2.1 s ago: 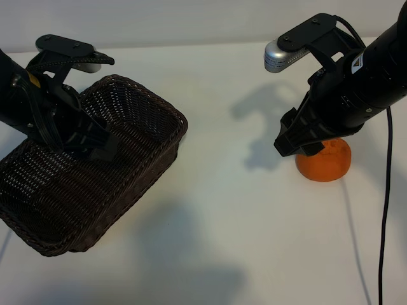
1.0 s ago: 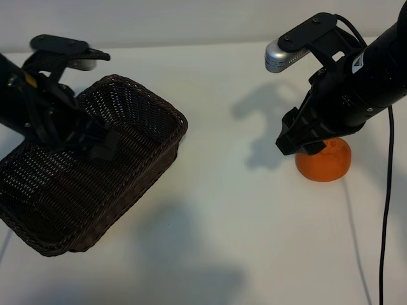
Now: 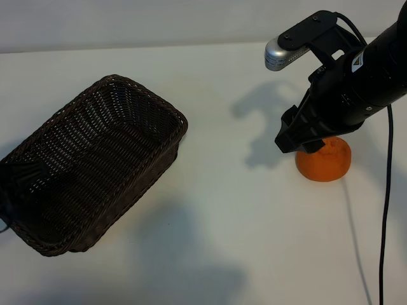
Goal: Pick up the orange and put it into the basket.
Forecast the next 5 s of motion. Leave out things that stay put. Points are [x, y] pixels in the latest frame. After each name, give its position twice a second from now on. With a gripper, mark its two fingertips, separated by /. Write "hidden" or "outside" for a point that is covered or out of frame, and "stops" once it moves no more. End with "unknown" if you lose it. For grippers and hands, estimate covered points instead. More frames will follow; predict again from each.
dark brown wicker basket: [88, 165] [88, 165] [88, 165] [89, 163] [92, 159] [92, 159] [96, 157] [106, 153] [117, 141] [137, 122] [155, 118]
robot's left gripper: outside/[27, 198] outside/[37, 219] outside/[31, 224] outside/[23, 222] outside/[30, 199] [4, 222]/[34, 198] [33, 226]/[53, 211] [43, 214]/[51, 208] [42, 189]/[50, 185] [56, 149]/[64, 146] [84, 126]/[92, 124]

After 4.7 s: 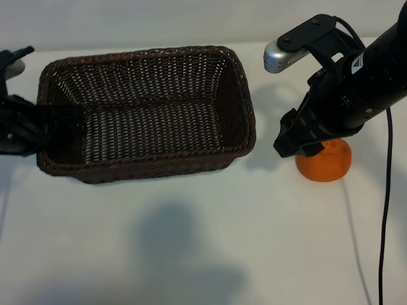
dark brown wicker basket: [147, 114] [161, 121] [176, 128] [187, 133] [187, 134] stops
robot's left gripper: [64, 139]/[72, 137] [102, 131]/[109, 129] [115, 139]/[122, 138] [116, 148]/[123, 146] [115, 146]/[121, 145] [117, 151]/[123, 150] [109, 162]/[136, 153] [92, 149]/[121, 139] [67, 128]/[98, 119] [38, 117]/[72, 109] [44, 96]/[78, 86]

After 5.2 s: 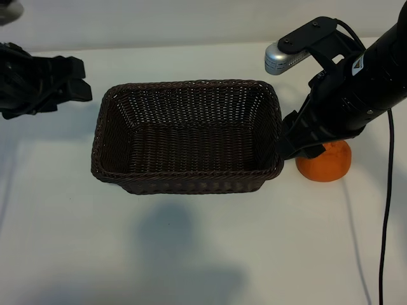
orange: [323, 158] [323, 158] [323, 158] [323, 158] [323, 159] [324, 159] [325, 160] [328, 150] [332, 116] [327, 101] [296, 109]
robot's right gripper: [284, 152]/[311, 133] [308, 119]/[339, 101] [307, 130]/[339, 117] [318, 137]/[349, 127] [308, 145]/[339, 137] [308, 154]/[336, 146] [322, 153]/[325, 152] [328, 149]/[331, 148] [336, 102]/[340, 101] [327, 87]/[331, 86] [297, 95]/[300, 94]

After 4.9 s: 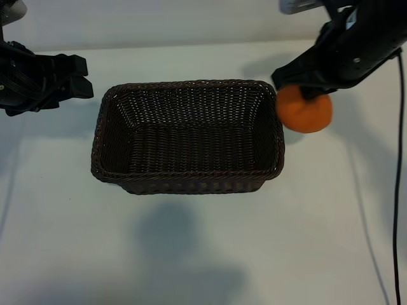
orange: [303, 107] [255, 116] [240, 119] [223, 127] [216, 144] [214, 152] [212, 154] [208, 154] stops
robot's right gripper: [305, 93]/[309, 92] [254, 103]/[257, 101] [239, 106]/[242, 104] [215, 114]/[218, 112] [211, 132]/[213, 130] [208, 143]/[211, 142] [199, 154]/[222, 138] [199, 155]/[225, 138] [202, 126]/[229, 108] [217, 92]/[246, 72] [220, 81]/[251, 61]

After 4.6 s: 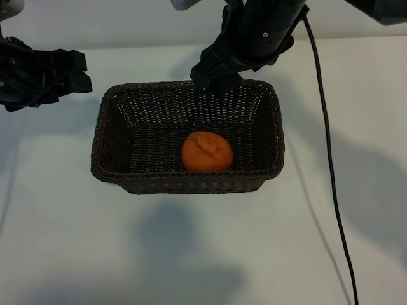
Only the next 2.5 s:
robot's right gripper: [218, 89]/[248, 68] [222, 85]/[253, 65] [257, 112]/[288, 92] [259, 107]/[292, 90] [256, 116]/[288, 99] [261, 124]/[290, 107]

